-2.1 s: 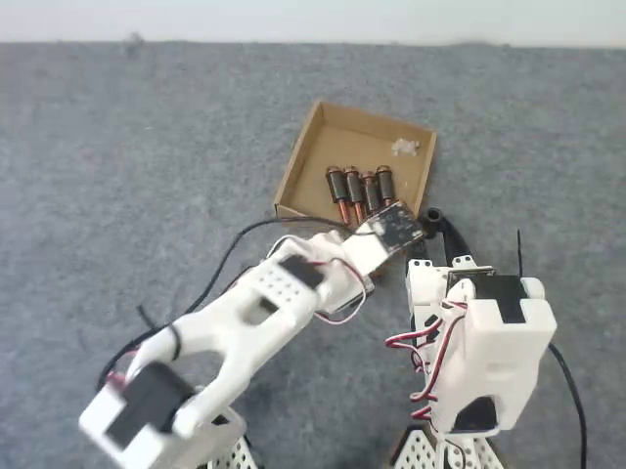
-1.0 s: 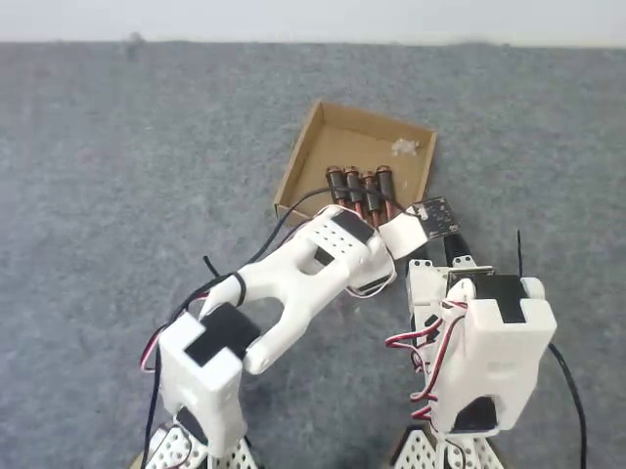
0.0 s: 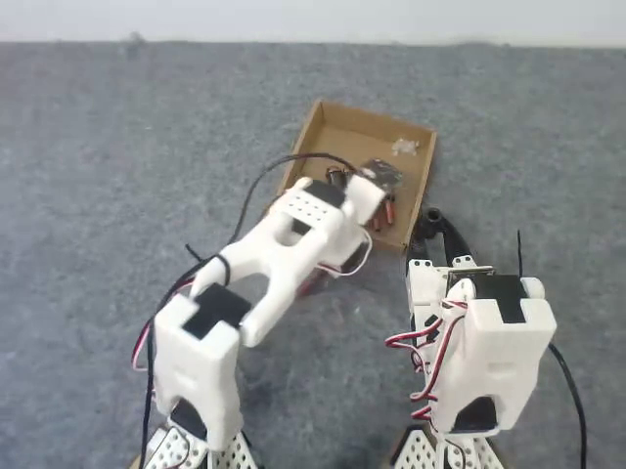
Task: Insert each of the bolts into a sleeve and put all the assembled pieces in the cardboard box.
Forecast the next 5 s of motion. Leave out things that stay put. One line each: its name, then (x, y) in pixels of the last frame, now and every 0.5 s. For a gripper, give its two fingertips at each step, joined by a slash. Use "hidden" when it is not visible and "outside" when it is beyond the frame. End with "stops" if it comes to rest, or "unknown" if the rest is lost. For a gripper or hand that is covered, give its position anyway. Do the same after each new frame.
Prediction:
copper bolt: (322, 269) (300, 244) (278, 220) (260, 200) (260, 200) (259, 192) (262, 182) (276, 184) (291, 186) (303, 196) (305, 200)
black sleeve: (432, 219) (414, 216) (397, 214) (375, 218) (336, 247) (315, 264) (317, 260) (318, 257) stops
left gripper: (327, 243)/(339, 253) (299, 226)/(313, 233) (271, 209)/(286, 213) (249, 195)/(264, 196) (249, 195)/(264, 196) (249, 186)/(263, 186) (253, 174)/(268, 174) (268, 178)/(283, 178) (283, 181)/(298, 181) (296, 191)/(311, 192) (298, 194)/(313, 195)
right gripper: (423, 222)/(442, 219) (405, 219)/(425, 215) (387, 217)/(407, 212) (365, 221)/(385, 215) (327, 252)/(346, 244) (306, 269)/(324, 260) (309, 266)/(327, 257) (310, 263)/(328, 253) stops

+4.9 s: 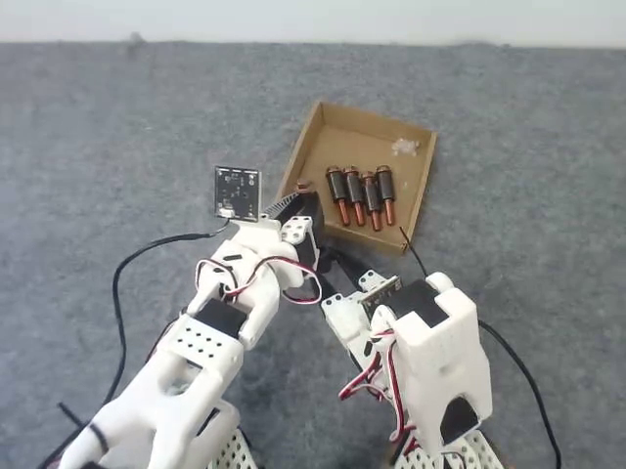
copper bolt: (304, 199) (306, 202) (307, 205) (309, 209) (313, 213) (315, 219) (316, 233) (320, 245) (331, 250) (336, 250) (336, 248)
black sleeve: (321, 254) (322, 254) (322, 255) (323, 255) (324, 255) (325, 255) (327, 255) (330, 255) (334, 255) stops
left gripper: (297, 193)/(313, 194) (299, 195)/(315, 196) (300, 198)/(316, 199) (301, 201)/(317, 202) (304, 205)/(321, 206) (307, 213)/(323, 214) (308, 226)/(325, 229) (312, 238)/(329, 243) (316, 249)/(335, 254) (304, 239)/(329, 242) (269, 218)/(288, 218)
right gripper: (312, 260)/(331, 250) (313, 260)/(332, 250) (314, 261)/(332, 251) (314, 261)/(333, 251) (315, 261)/(333, 251) (317, 261)/(335, 251) (318, 260)/(337, 251) (321, 259)/(339, 251) (325, 257)/(344, 249) stops

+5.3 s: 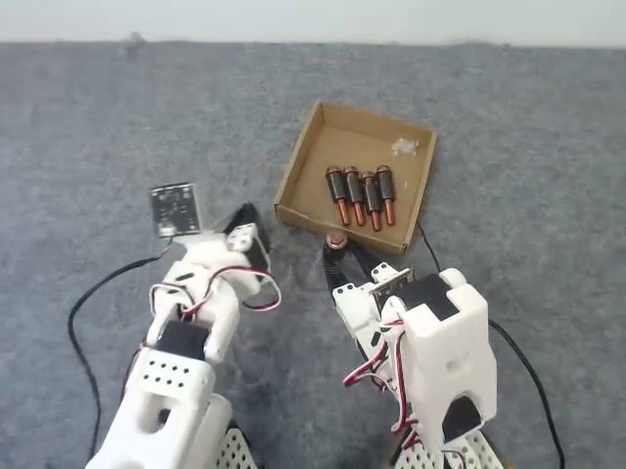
copper bolt: (336, 247) (344, 250) (351, 254) (358, 257) (378, 259) (397, 257) (404, 223) (396, 192) (401, 195) (405, 197) (406, 197)
black sleeve: (336, 250) (344, 254) (351, 257) (359, 261) hidden hidden hidden hidden hidden (406, 187) (407, 188)
left gripper: (243, 207)/(251, 205) (224, 227)/(234, 225) (206, 246)/(217, 244) (188, 266)/(200, 264) (196, 272)/(208, 271) (203, 278)/(215, 277) (206, 282)/(218, 281) stops
right gripper: (327, 251)/(347, 243) (334, 256)/(354, 248) (342, 261)/(362, 253) (349, 266)/(369, 258) (370, 263)/(388, 257) (390, 253)/(407, 249) (393, 210)/(411, 206) (387, 180)/(405, 176) (392, 180)/(412, 178) (396, 177)/(418, 175) (409, 194)/(430, 192)

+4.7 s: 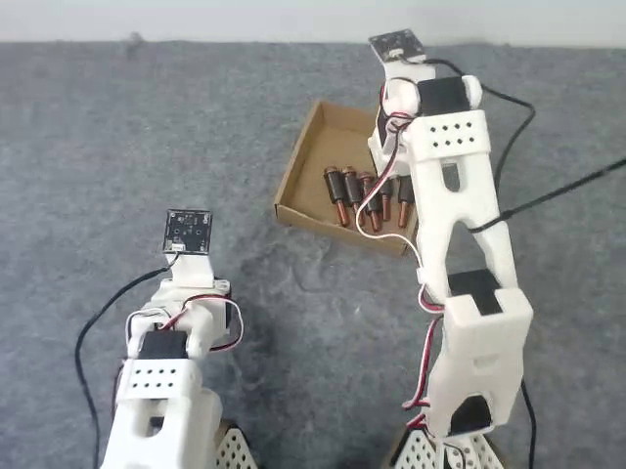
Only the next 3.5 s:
left gripper: (209, 284)/(221, 284) (209, 284)/(221, 284) (209, 284)/(221, 284) (205, 275)/(217, 274) (203, 270)/(215, 269) (205, 277)/(217, 277) (205, 289)/(217, 289) (205, 294)/(217, 294)
right gripper: (396, 174)/(419, 172) (418, 207)/(437, 205) (435, 243)/(451, 240) (437, 254)/(451, 253) (431, 266)/(443, 265) (428, 301)/(439, 300) (429, 333)/(441, 331) (429, 333)/(441, 331)

